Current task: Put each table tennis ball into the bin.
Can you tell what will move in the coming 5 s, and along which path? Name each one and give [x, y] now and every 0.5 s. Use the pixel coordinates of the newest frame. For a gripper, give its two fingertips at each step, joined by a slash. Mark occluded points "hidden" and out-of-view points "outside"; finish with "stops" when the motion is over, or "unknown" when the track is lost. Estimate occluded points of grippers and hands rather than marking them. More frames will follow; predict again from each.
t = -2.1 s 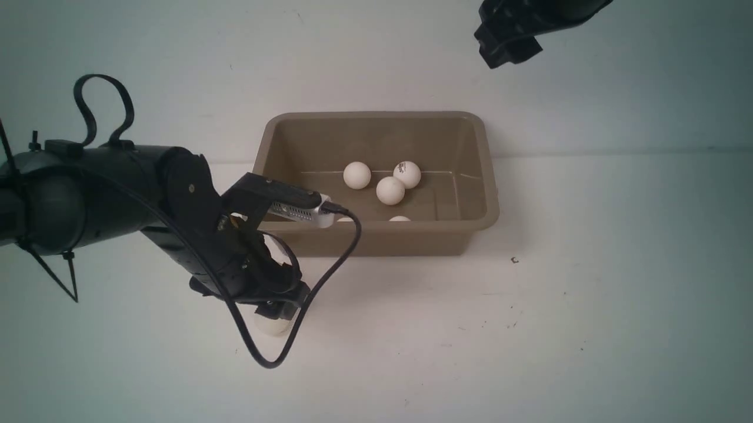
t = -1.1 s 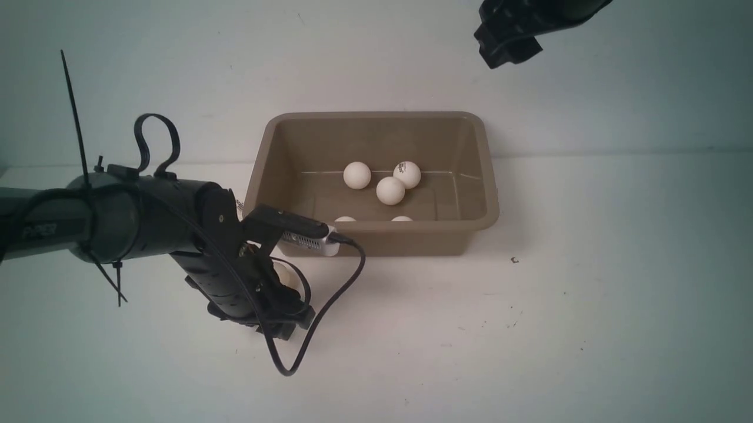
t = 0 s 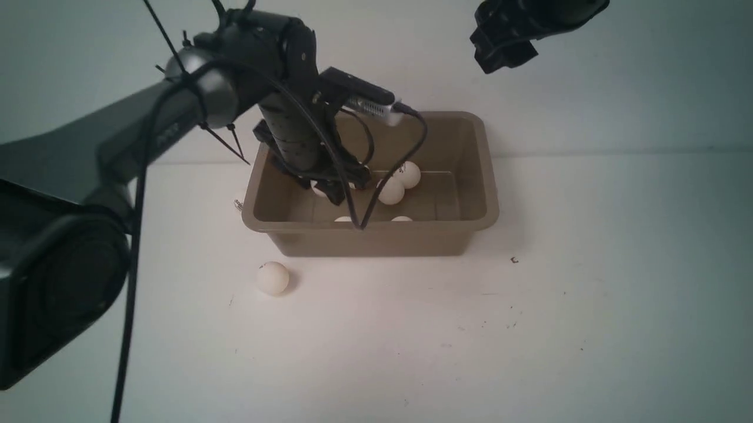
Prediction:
white table tennis ball: [325, 183] [379, 200] [418, 204] [427, 196] [420, 193] stops
white table tennis ball: [274, 278] [274, 278] [274, 278] [274, 278] hidden hidden hidden hidden hidden hidden [334, 186]
robot's left gripper: [315, 183]/[339, 195] [311, 155]/[348, 177] [265, 91]/[303, 114] [238, 247]/[272, 271] [250, 260]/[281, 284] [254, 264]/[284, 285] [251, 262]/[284, 279] [261, 278]/[293, 293] [266, 289]/[292, 299] [283, 134]/[313, 147] [316, 184]/[337, 199]

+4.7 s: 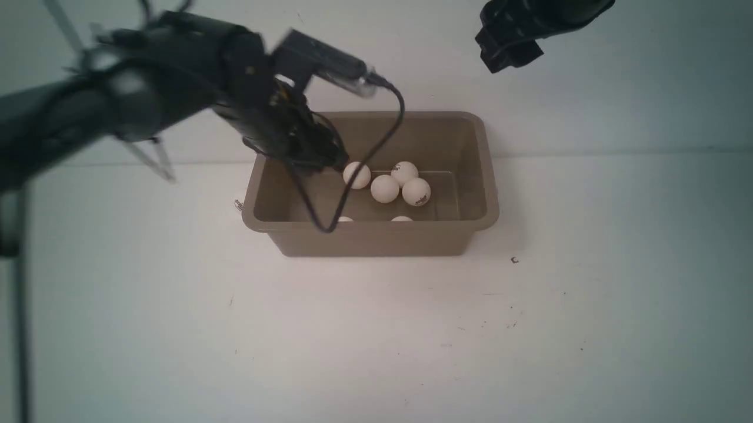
white table tennis ball: hidden [334, 186] [343, 185] [351, 187] [360, 192] stops
white table tennis ball: [247, 202] [247, 202] [247, 202] [247, 202] [247, 202] [247, 202] hidden hidden [247, 202] [244, 194] [198, 96]
robot's left gripper: [301, 153]/[326, 166] [328, 169]/[354, 191] [245, 89]/[269, 111] [161, 116]/[171, 140] [207, 164]/[208, 191] [244, 175]/[246, 201] [247, 173]/[251, 198] [249, 177]/[255, 201] [253, 192]/[259, 214] [253, 189]/[260, 204] [207, 95]/[217, 113]

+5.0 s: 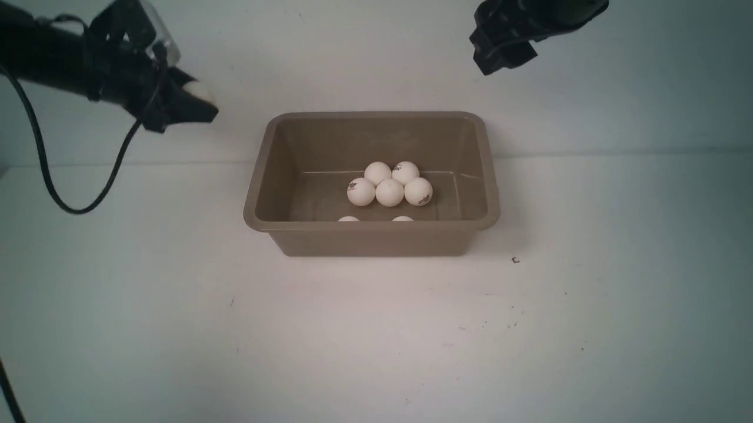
white table tennis ball: [198, 96] [291, 152] [334, 196] [342, 210] stops
robot's left gripper: [207, 95]/[217, 113] [317, 128]/[326, 147] [327, 164]/[342, 185] [288, 42]/[288, 42] outside [95, 141]/[95, 141] [121, 295]/[121, 295] [124, 313]/[124, 313] [122, 313]/[122, 313] outside outside
robot's right gripper: [484, 62]/[527, 34] [484, 62]/[527, 35] [489, 73]/[528, 46] outside outside outside outside outside stops

